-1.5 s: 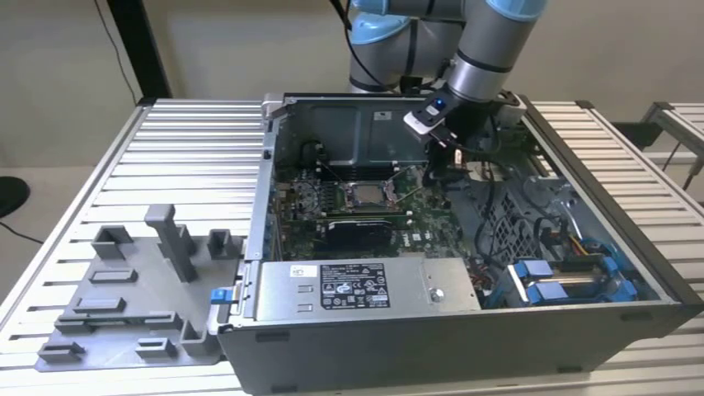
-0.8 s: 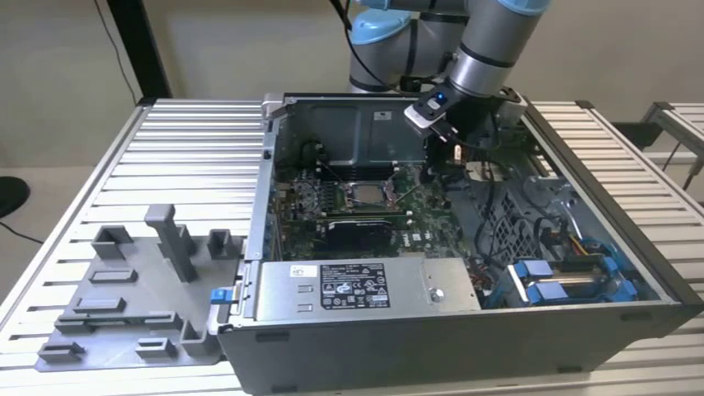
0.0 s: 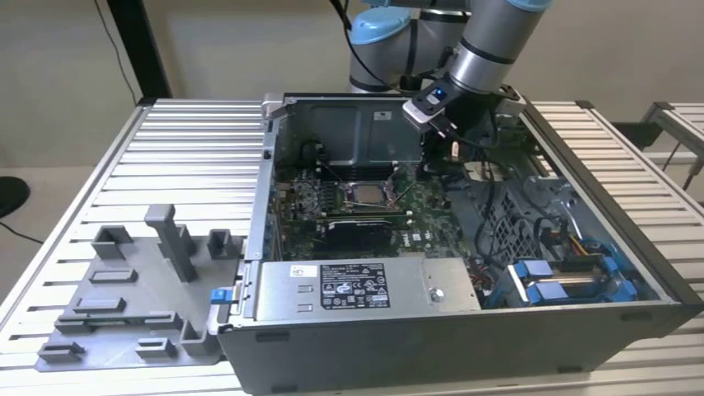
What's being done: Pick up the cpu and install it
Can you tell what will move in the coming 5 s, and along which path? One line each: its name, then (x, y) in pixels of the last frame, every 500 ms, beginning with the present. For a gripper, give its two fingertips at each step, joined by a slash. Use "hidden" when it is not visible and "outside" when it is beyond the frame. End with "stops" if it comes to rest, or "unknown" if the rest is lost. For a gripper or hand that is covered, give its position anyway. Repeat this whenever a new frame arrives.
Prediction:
metal CPU socket locking lever: (404, 190) (399, 189) (395, 187) (390, 185) (387, 185) (381, 190) (368, 202) stops
gripper: (421, 178)/(421, 178) (417, 178)/(417, 178) (412, 177)/(412, 177) (405, 177)/(405, 177) (398, 177)/(398, 177) (390, 178)/(390, 178) (386, 178)/(386, 178) (383, 178)/(383, 178) (373, 179)/(373, 179) (360, 182)/(360, 182) (350, 184)/(350, 184)

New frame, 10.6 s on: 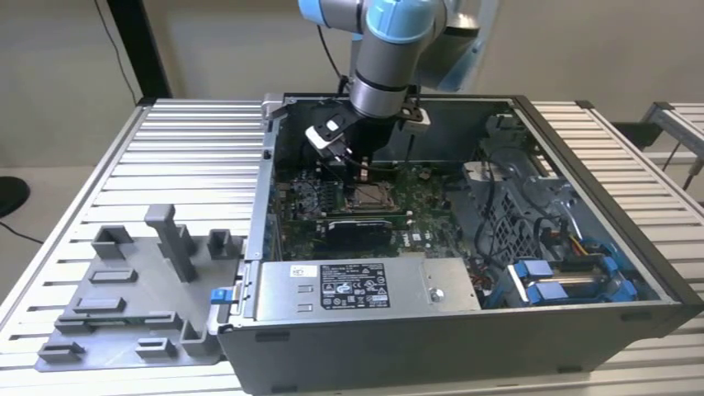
gripper: (346, 192)/(346, 192) (346, 187)/(346, 187) (340, 186)/(340, 186) (330, 185)/(330, 185) (323, 184)/(323, 184) (321, 183)/(321, 183) (319, 183)/(319, 183) (318, 184)/(318, 184) (318, 181)/(318, 181) (320, 179)/(320, 179) (320, 176)/(320, 176)

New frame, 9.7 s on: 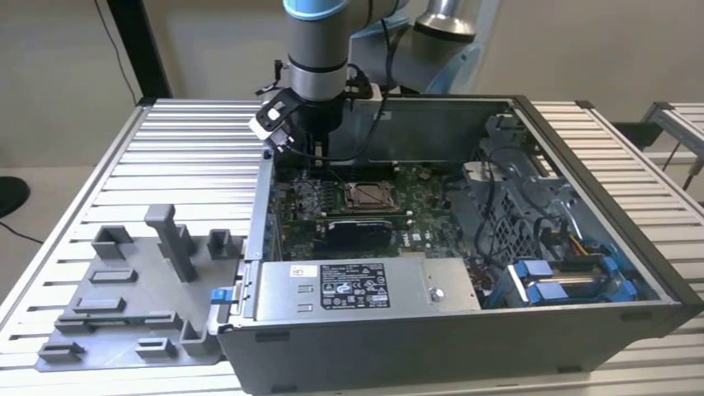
hooked metal CPU socket lever: (332, 175) (332, 174) (332, 174) (332, 173) (333, 173) (334, 172) (336, 171) (338, 170) (341, 169) stops
gripper: (314, 176)/(314, 176) (309, 175)/(309, 175) (310, 175)/(310, 175) (311, 172)/(311, 172) (311, 169)/(311, 169) (313, 165)/(313, 165) (316, 161)/(316, 161) (320, 158)/(320, 158) (324, 155)/(324, 155) (328, 153)/(328, 153) (334, 153)/(334, 153)

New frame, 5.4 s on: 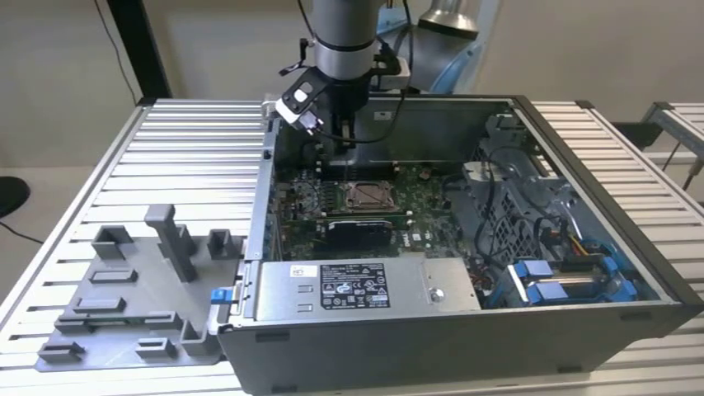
gripper: (339, 153)/(339, 153) (344, 155)/(344, 155) (349, 156)/(349, 156) (349, 157)/(349, 157) (345, 160)/(345, 160) (344, 162)/(344, 162) (343, 164)/(343, 164) (344, 167)/(344, 167) stops

